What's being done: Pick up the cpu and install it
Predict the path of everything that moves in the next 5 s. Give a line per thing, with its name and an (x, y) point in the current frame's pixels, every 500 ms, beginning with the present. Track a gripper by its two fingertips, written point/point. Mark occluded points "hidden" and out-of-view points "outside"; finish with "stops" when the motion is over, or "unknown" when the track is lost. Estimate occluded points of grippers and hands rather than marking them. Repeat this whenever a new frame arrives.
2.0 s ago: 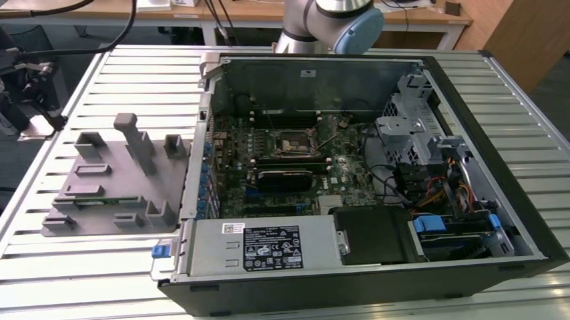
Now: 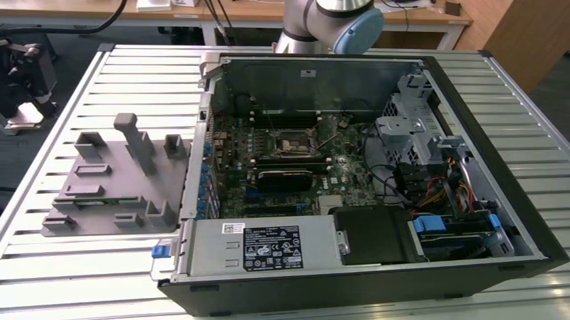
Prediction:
silver CPU chip: (24, 116) (21, 113) (18, 109) (15, 106) (12, 102) (9, 99) (6, 96) (4, 92) (1, 89) (0, 85) (0, 81)
gripper: (56, 122)/(25, 122) (54, 119)/(22, 119) (51, 116)/(20, 116) (48, 112)/(16, 113) (46, 109)/(13, 110) (43, 106)/(10, 107) (41, 103)/(8, 104) (38, 100)/(5, 100) (35, 96)/(1, 97) (32, 92)/outside (29, 88)/outside

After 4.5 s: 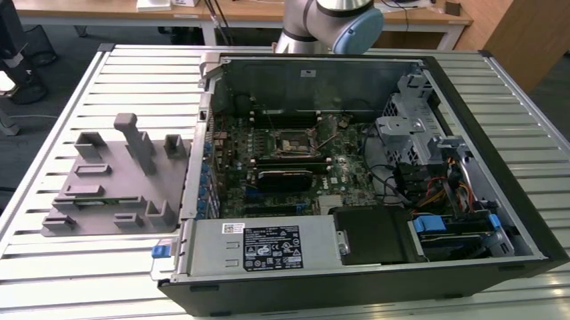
gripper: (32, 92)/outside (29, 88)/outside (25, 83)/outside (22, 79)/outside (18, 74)/outside (14, 70)/outside (10, 63)/outside (8, 60)/outside (17, 60)/outside (29, 60)/outside (40, 60)/(3, 61)

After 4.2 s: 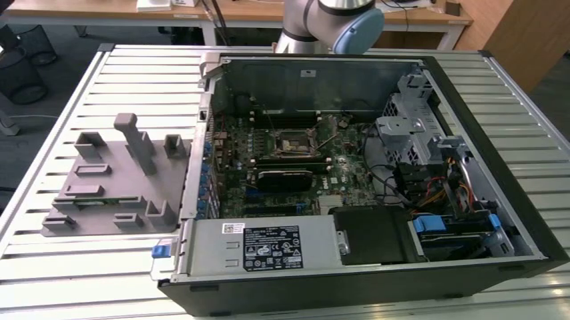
silver CPU chip: hidden hidden hidden (19, 50) (28, 50) (37, 51) (44, 51) (52, 51) (61, 51) (71, 51) (85, 52)
gripper: (22, 60)/outside (33, 60)/outside (45, 60)/(8, 60) (56, 60)/(19, 60) (64, 60)/(27, 60) (71, 59)/(35, 60) (78, 59)/(41, 60) (85, 59)/(49, 60) (93, 59)/(57, 60) (104, 60)/(67, 60) (116, 60)/(80, 61)

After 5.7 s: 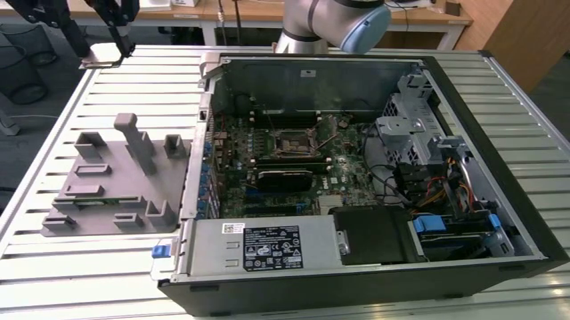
silver CPU chip: (102, 56) (116, 58) (130, 60) (145, 63) (164, 69) (178, 74) (192, 78) (206, 80) (220, 82) (235, 85) (250, 87)
gripper: (131, 64)/(95, 64) (143, 65)/(108, 66) (154, 67)/(119, 68) (170, 70)/(136, 71) (188, 75)/(154, 76) (197, 81)/(165, 81) (212, 84)/(180, 85) (228, 87)/(196, 88) (244, 89)/(213, 90) (255, 91)/(224, 92) (267, 92)/(236, 93)

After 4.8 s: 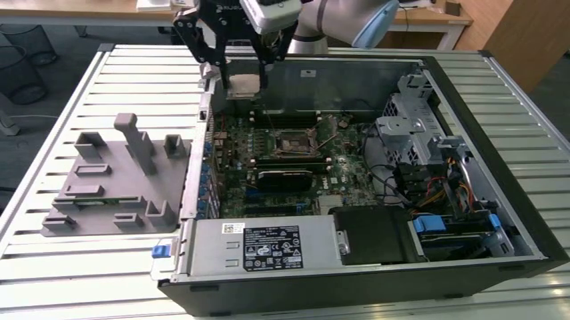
silver CPU chip: (243, 86) (260, 88) (273, 88) (282, 88) (291, 88) (294, 89) (295, 90) (294, 91) stops
gripper: (261, 92)/(230, 93) (276, 93)/(246, 94) (288, 93)/(259, 94) (296, 93)/(268, 94) (304, 93)/(276, 93) (307, 93)/(279, 94) (309, 94)/(281, 94) (309, 97)/(281, 95) (309, 99)/(281, 96) stops

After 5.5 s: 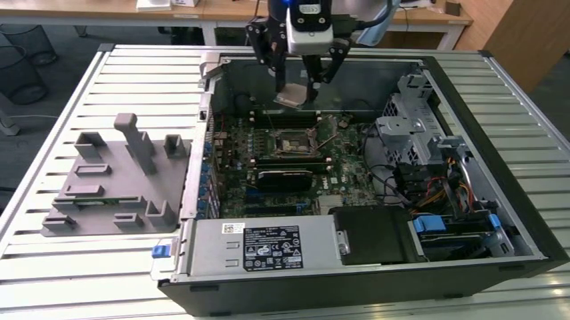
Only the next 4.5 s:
gripper: (308, 104)/(283, 96) (307, 106)/(283, 97) (307, 108)/(284, 97) (306, 109)/(285, 97) (305, 110)/(285, 98) (304, 112)/(286, 99) (303, 114)/(287, 99) (302, 116)/(287, 100) (300, 118)/(288, 102) (299, 120)/(289, 103)

